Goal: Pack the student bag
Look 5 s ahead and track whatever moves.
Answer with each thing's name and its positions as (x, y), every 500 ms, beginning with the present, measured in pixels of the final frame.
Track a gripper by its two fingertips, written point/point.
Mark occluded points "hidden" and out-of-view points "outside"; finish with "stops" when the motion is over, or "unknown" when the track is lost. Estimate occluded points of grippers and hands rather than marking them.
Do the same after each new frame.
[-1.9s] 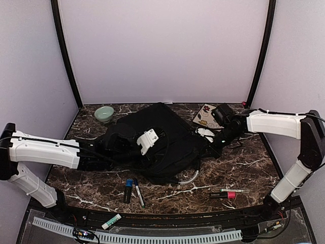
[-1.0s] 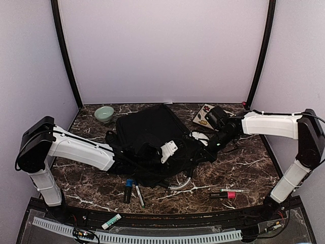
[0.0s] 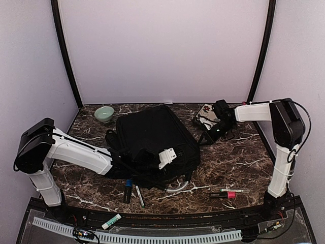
black highlighter with pink cap: (222, 195) (222, 195) (222, 195) (222, 195) (222, 195) (217, 194) (207, 192) (204, 190) (200, 172) (198, 150) (190, 137)
thin white pen with green end: (235, 191) (235, 191) (235, 191) (235, 191) (235, 191) (235, 188) (235, 184) stops
robot's left gripper: (172, 166)/(173, 166) (179, 159)/(179, 160) (173, 147)/(179, 158) (158, 145)/(167, 153) (158, 146)/(167, 152) (158, 147)/(167, 153) (156, 149)/(165, 155) (151, 148)/(161, 155) (151, 137)/(161, 146) (157, 143)/(160, 148) (157, 134)/(157, 134)
robot's right gripper: (200, 144)/(200, 144) (203, 137)/(204, 137) (217, 133)/(221, 130) (217, 175)/(217, 167) (220, 200)/(217, 189) (216, 197)/(215, 191) (196, 195)/(194, 186) (205, 195)/(204, 187) (202, 177)/(201, 171) (204, 152)/(204, 147) (192, 139)/(191, 134)

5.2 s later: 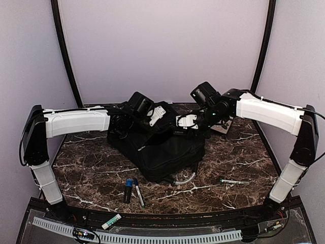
black highlighter with pink cap: (185, 133) (169, 136) hidden hidden (161, 137) (159, 138) (159, 138) (159, 139) (159, 140) hidden hidden
thin white pen with green end: (235, 182) (235, 182) (235, 182) (235, 182) (235, 182) (235, 182) (229, 170) (216, 154) (193, 141) hidden (141, 141)
robot's left gripper: (156, 130)/(156, 130) (157, 128)/(157, 128) (157, 125)/(157, 125) (156, 123)/(157, 123) (152, 126)/(153, 126) (151, 126)/(151, 126) (151, 126)/(151, 126) (152, 126)/(152, 126) (151, 125)/(151, 125) stops
robot's right gripper: (189, 137)/(188, 132) (173, 139)/(172, 134) (169, 136)/(168, 126) (177, 135)/(177, 123) (223, 160)/(224, 150) (235, 184)/(235, 175) (235, 182)/(236, 178) (212, 140)/(212, 139) (178, 141)/(177, 139) (162, 142)/(162, 140) (158, 144)/(158, 143)

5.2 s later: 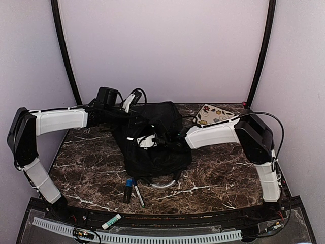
black backpack: (152, 140) (156, 143) (157, 144) (158, 140) stops
thin white pen with green end: (141, 141) hidden (159, 141) (159, 138) hidden (159, 136) (159, 136) (159, 136) (159, 135) hidden hidden
white and green glue stick: (111, 222) (111, 222) (111, 222) (111, 222) (111, 222) (111, 222) (111, 222) (111, 222) (110, 220) (135, 190) (164, 159)
robot's left gripper: (147, 122)/(147, 122) (152, 123)/(152, 123) (154, 126)/(154, 126) (159, 129)/(159, 129) (160, 128)/(160, 128) (160, 128)/(160, 128) (159, 127)/(159, 127) (158, 125)/(158, 125) stops
robot's right gripper: (154, 138)/(153, 131) (162, 139)/(161, 130) (169, 159)/(169, 149) (185, 145)/(187, 139) (172, 154)/(172, 145) (142, 190)/(141, 181) (123, 222)/(118, 211) (119, 225)/(114, 216) (117, 221)/(115, 217) (137, 193)/(135, 188) (183, 160)/(183, 156)

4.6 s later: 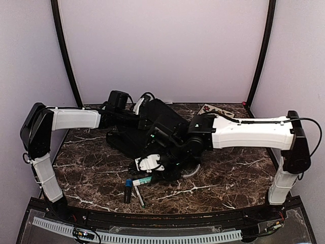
white and green glue stick: (143, 181) (173, 150) hidden hidden hidden (163, 134) (163, 134) hidden (164, 134) stops
robot's right gripper: (152, 183)/(150, 178) (188, 150)/(189, 146) (185, 140)/(185, 136) (173, 141)/(172, 137) (168, 134)/(167, 127) (172, 136)/(171, 127) (170, 151)/(170, 142) (147, 180)/(146, 171) (136, 195)/(137, 185) (135, 194)/(138, 183) (141, 189)/(144, 180)

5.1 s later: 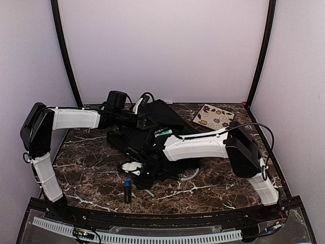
white marker with dark blue cap: (144, 188) (144, 188) (150, 186) (155, 184) (157, 183) (162, 167) (171, 149) (180, 138) hidden (164, 137) hidden
robot's right gripper: (140, 188)/(143, 179) (136, 183)/(138, 177) (141, 182)/(142, 179) (150, 187)/(151, 182) (153, 185)/(154, 183) (158, 156)/(158, 155) (168, 159)/(168, 157) (177, 140)/(177, 138) (169, 145)/(169, 143) (162, 134)/(161, 130) (166, 137)/(163, 129)

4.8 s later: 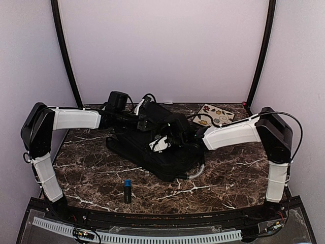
black highlighter with blue cap: (127, 191) (127, 191) (127, 191) (127, 191) hidden hidden (131, 188) (132, 189) (136, 186) (156, 160) (179, 147)
robot's right gripper: (164, 136)/(161, 129) (175, 148)/(172, 139) (152, 169)/(150, 160) (120, 192)/(122, 182) (121, 196)/(122, 183) (137, 193)/(136, 179) (137, 195)/(136, 182) (131, 194)/(131, 185) (135, 191)/(136, 186) (162, 162)/(162, 156) (181, 144)/(180, 138)

